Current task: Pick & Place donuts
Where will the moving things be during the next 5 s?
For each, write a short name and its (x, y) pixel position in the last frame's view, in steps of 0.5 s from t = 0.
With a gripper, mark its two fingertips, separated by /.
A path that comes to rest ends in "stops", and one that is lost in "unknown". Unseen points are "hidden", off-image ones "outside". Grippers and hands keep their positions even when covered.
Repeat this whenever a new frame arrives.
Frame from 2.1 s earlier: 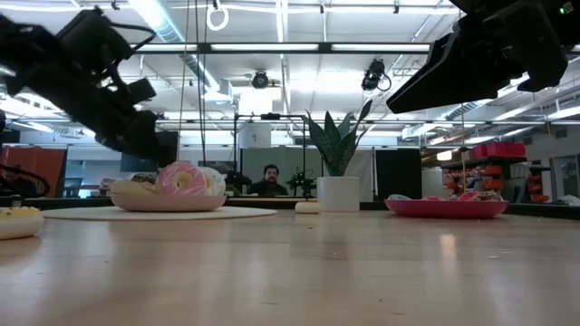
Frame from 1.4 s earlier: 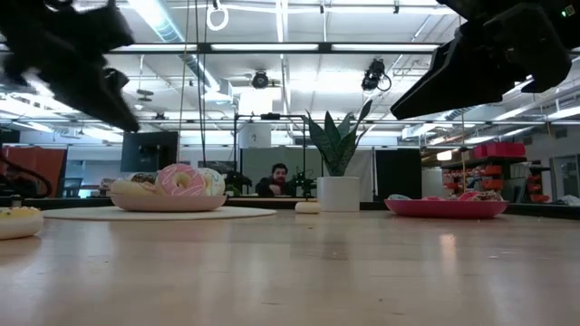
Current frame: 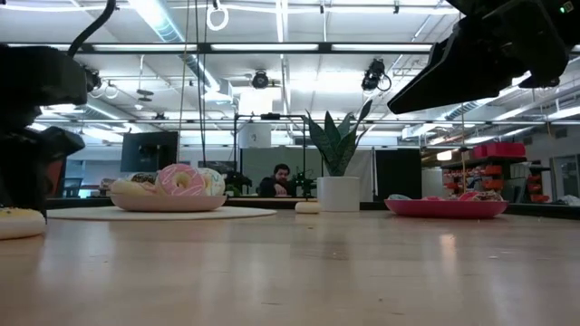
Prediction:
yellow frosted donut: (12, 224) (171, 138) (249, 129) (309, 133) (356, 145) (418, 165) (428, 183) (432, 196) (428, 197) hidden hidden
robot's left gripper: (38, 226)/(6, 231) (174, 131)/(174, 131) (274, 117)/(275, 117) (277, 117)/(277, 118) (277, 119)/(279, 121) (268, 116)/(280, 132) (268, 118)/(279, 133) (268, 118)/(278, 133) (268, 119)/(278, 135) (268, 119)/(278, 135) (266, 124)/(276, 140)
robot's right gripper: (393, 108)/(390, 105) (379, 110)/(370, 109) (311, 119)/(316, 121) (289, 118)/(297, 124) (296, 128)/(296, 128) (423, 158)/(424, 158) (434, 186)/(434, 186) (434, 192)/(435, 192) (433, 195)/(433, 195) (434, 190)/(441, 193) (422, 172)/(432, 173)

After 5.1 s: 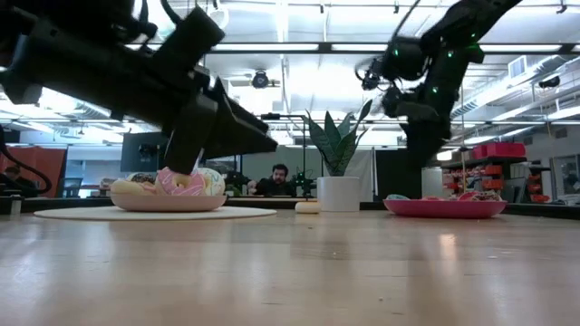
cream donut with chocolate drizzle: (307, 207) (307, 207) (307, 207) (306, 207) (304, 207) (336, 192) (359, 174) (370, 166) (407, 176) (444, 173) (434, 190)
robot's left gripper: (267, 128)/(276, 146) (295, 166)/(299, 176) (317, 172)/(322, 182) (310, 197)/(314, 205) (308, 206)/(308, 206) (332, 186)/(332, 186) (364, 151)/(364, 151) (365, 149)/(365, 149) (354, 151)/(351, 150) (303, 107)/(304, 113) (288, 103)/(288, 106)
robot's right gripper: (410, 170)/(417, 172) (414, 187)/(411, 188) (419, 172)/(417, 173) (419, 170)/(416, 172) (418, 169)/(415, 171) (436, 167)/(428, 166) (410, 177)/(402, 166) (367, 167)/(363, 154) (402, 177)/(401, 175) (438, 170)/(438, 170) (428, 184)/(429, 185)

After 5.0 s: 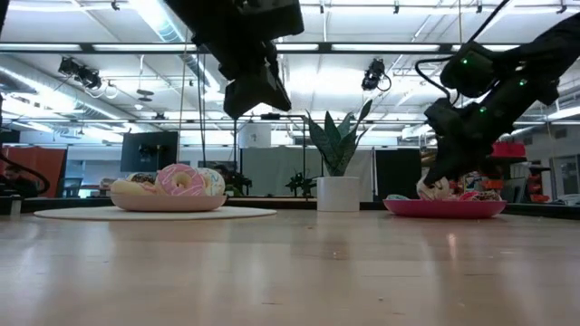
cream donut with chocolate drizzle: (434, 190) (438, 196) (441, 197) (443, 198) (445, 199) stops
robot's left gripper: (288, 103)/(288, 106) (276, 106)/(276, 107) (276, 106)/(276, 107) (275, 106)/(275, 108) (269, 108)/(269, 109) (269, 108)/(269, 110) (269, 108)/(269, 110) (265, 110)/(265, 112) (230, 146)/(230, 146) (253, 85)/(252, 85) (188, 67)/(188, 67)
robot's right gripper: (428, 184)/(429, 185) (432, 197)/(434, 198) (430, 193)/(441, 201) (447, 167)/(461, 171) (442, 188)/(453, 190) (451, 190)/(459, 190) (456, 208)/(457, 209) (453, 175)/(453, 175) (429, 153)/(429, 154) (436, 78)/(436, 78) (461, 67)/(460, 67)

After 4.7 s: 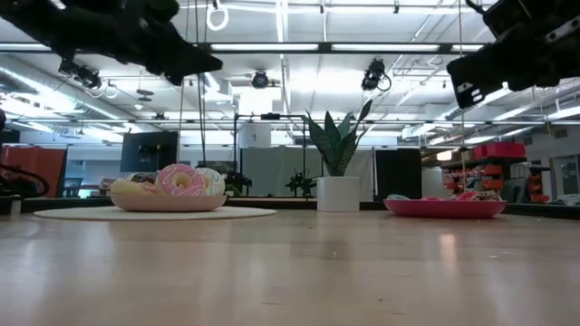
robot's left gripper: (222, 67)/(222, 67) (174, 72)/(174, 71) (159, 76)/(159, 76) (159, 81)/(159, 80) (153, 79)/(153, 79) (157, 83)/(157, 83) (151, 82)/(151, 82) stops
robot's right gripper: (449, 68)/(449, 69) (466, 66)/(466, 66) (480, 67)/(479, 67) (483, 49)/(483, 49) (478, 65)/(478, 65) (478, 65)/(477, 65) (479, 64)/(478, 64) (479, 64)/(478, 64) (480, 63)/(478, 65) (480, 63)/(477, 65) (461, 76)/(459, 77)

